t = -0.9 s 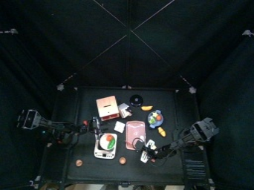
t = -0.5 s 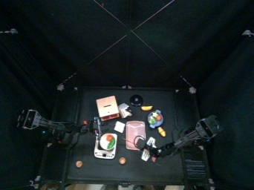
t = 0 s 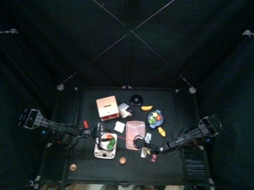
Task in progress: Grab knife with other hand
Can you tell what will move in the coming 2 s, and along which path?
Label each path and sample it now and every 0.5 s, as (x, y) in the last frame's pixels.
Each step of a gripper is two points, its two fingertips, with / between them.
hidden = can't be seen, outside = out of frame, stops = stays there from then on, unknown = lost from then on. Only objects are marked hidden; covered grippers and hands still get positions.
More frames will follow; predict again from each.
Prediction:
red toy knife: (127, 139) (123, 137) (121, 136) stops
left gripper: (111, 130)/(109, 140) (116, 132)/(114, 142) (117, 133)/(116, 137) stops
right gripper: (133, 142)/(133, 140) (131, 140)/(132, 138) (131, 140)/(132, 138) (132, 143)/(134, 135) (132, 145)/(135, 133)

